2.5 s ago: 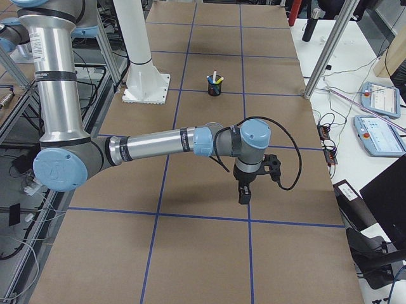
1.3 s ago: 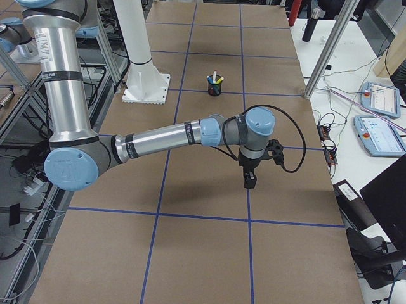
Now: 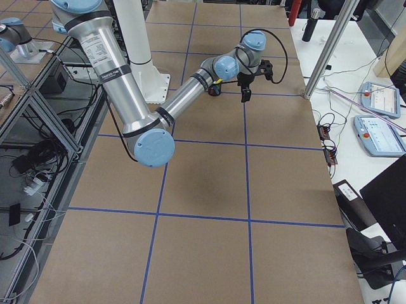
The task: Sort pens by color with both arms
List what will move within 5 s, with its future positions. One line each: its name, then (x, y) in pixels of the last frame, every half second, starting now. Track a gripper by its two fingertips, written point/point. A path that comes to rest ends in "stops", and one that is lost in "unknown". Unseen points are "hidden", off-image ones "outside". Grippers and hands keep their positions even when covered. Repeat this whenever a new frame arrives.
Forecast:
blue marker pen: hidden hidden hidden (214, 85) (214, 85) (214, 85) (214, 85) (214, 85) (214, 83) (214, 81) (213, 72)
robot's left gripper: outside/(249, 3) (251, 11)/(248, 15) (249, 17)/(246, 20) stops
robot's right gripper: (240, 88)/(244, 103) (232, 77)/(231, 91) (220, 73)/(216, 84) (212, 69)/(208, 78) (209, 73)/(207, 78) (209, 76)/(207, 80) (208, 77)/(208, 81) (207, 78)/(207, 81) (206, 77)/(206, 79) (206, 74)/(206, 76) (204, 64)/(203, 66)

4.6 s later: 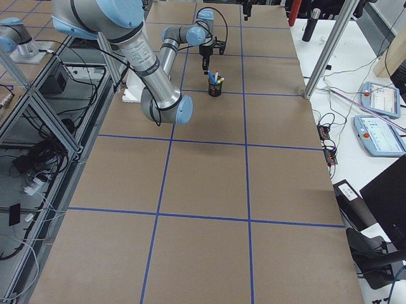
blue marker pen: (214, 80) (212, 69) (219, 68) (235, 79) (254, 92) (272, 106) (273, 110) (272, 112) (271, 114) stops
robot's left gripper: (249, 17)/(246, 21) (249, 17)/(246, 21) (249, 17)/(246, 21) (249, 17)/(246, 21) (249, 17)/(246, 21) (249, 18)/(246, 21) (249, 18)/(246, 21) (249, 18)/(246, 21) (248, 24)/(247, 27) (241, 39)/(241, 42) (233, 57)/(232, 61)
robot's right gripper: (206, 72)/(206, 74) (204, 61)/(203, 63) (209, 60)/(209, 61) (231, 69)/(231, 71) (253, 88)/(253, 90) (262, 103)/(263, 105) (263, 108)/(263, 109) (262, 104)/(263, 111) (260, 101)/(262, 112) (258, 104)/(259, 116) (254, 109)/(255, 121)

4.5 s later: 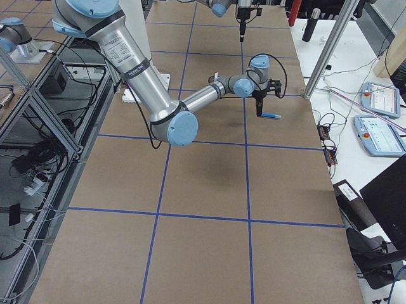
robot's left gripper: (242, 39)/(241, 42) (233, 57)/(232, 60) (228, 65)/(228, 69) (224, 69)/(224, 72) (220, 72)/(220, 74) (217, 73)/(217, 75) (217, 73)/(216, 74) (215, 72)/(215, 73) (215, 72)/(214, 73) stops
robot's right gripper: (258, 104)/(259, 116) (254, 109)/(255, 121) (249, 112)/(250, 124) stops

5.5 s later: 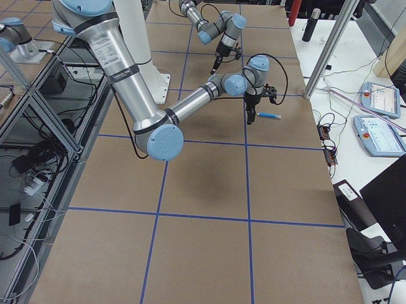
white marker with red cap: (215, 83) (215, 81) (215, 74) (222, 66) (232, 58) (245, 65) (260, 75) (271, 85) (271, 92) (271, 100) (271, 105)
robot's left gripper: (212, 73)/(211, 74) (212, 71)/(211, 71) (212, 63)/(212, 63) (215, 52)/(215, 52) (225, 46)/(225, 47) (242, 54)/(242, 54) (258, 66)/(258, 67) (263, 85)/(263, 86) (262, 97)/(263, 98) (264, 98)/(265, 99) (263, 100)/(263, 101)

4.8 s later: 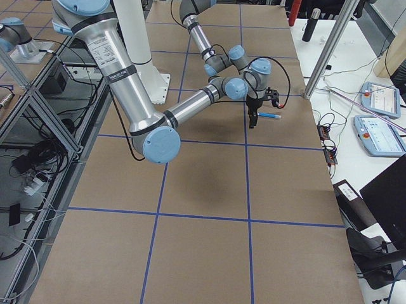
robot's left gripper: (264, 99)/(264, 100) (262, 99)/(263, 102) (260, 97)/(262, 102) (262, 84)/(263, 91) (256, 55)/(256, 61) (247, 30)/(244, 36) (247, 24)/(242, 29) stops
robot's right gripper: (249, 115)/(251, 128) (249, 115)/(251, 127) (250, 113)/(251, 126) (249, 109)/(251, 122) (247, 96)/(247, 110) (236, 78)/(234, 91) (225, 72)/(221, 84) (217, 72)/(214, 82) (216, 77)/(214, 84) (215, 80)/(214, 85) (213, 81)/(212, 86)

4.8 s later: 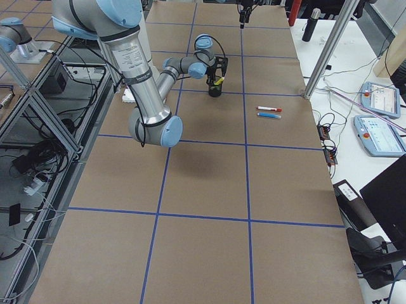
green highlighter pen: (216, 85) (217, 83) (217, 81) (220, 80) (233, 80) (246, 80) (259, 81) (262, 87) (266, 92) (270, 98) (270, 98)
robot's right gripper: (214, 81)/(213, 86) (213, 81)/(212, 85) (213, 80)/(213, 82) (214, 72)/(214, 75) (219, 62)/(218, 64) (235, 66)/(235, 69) (254, 76)/(254, 78) (266, 84)/(266, 86) (269, 89)/(269, 91) (268, 84)/(267, 91) (268, 82)/(267, 93)

